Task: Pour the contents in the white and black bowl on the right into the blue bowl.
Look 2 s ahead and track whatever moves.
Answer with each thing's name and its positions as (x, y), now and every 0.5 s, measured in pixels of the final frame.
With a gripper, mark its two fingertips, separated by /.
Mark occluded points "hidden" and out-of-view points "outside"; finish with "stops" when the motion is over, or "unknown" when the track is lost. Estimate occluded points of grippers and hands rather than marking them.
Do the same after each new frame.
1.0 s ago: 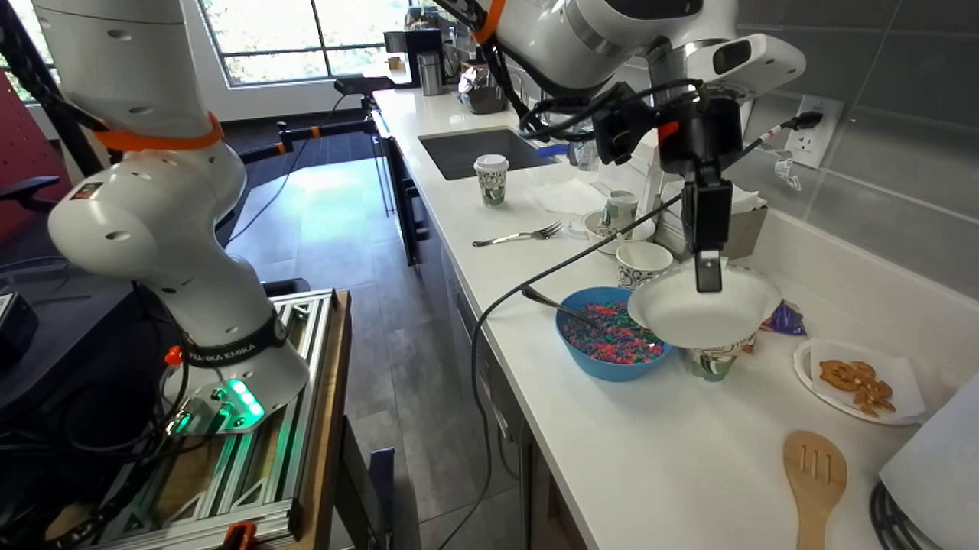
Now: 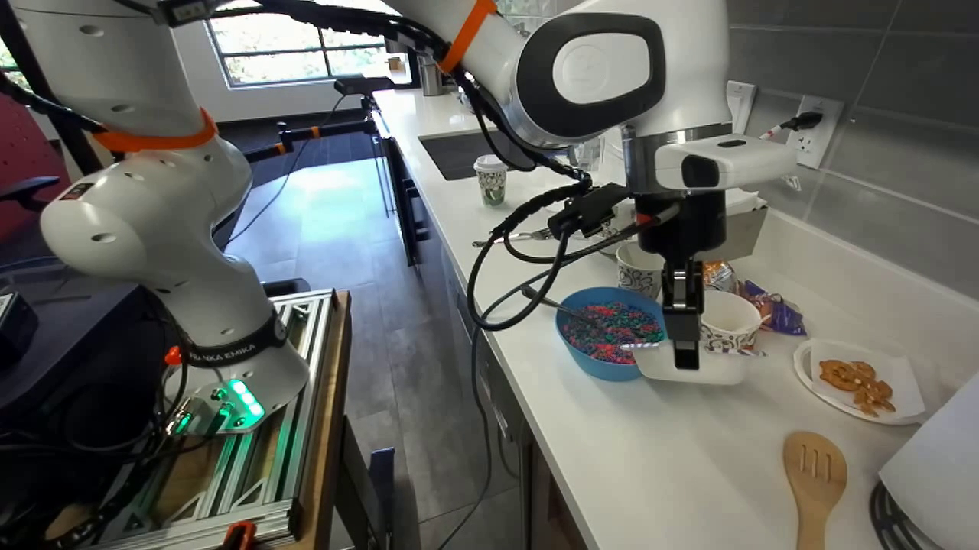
white patterned paper bowl: (691, 361) (685, 392) (696, 412) (705, 429) (712, 448)
gripper: (689, 368)/(689, 367) (671, 414)/(672, 412) (665, 443)/(665, 442) (691, 461)/(693, 457) (713, 498)/(729, 449)

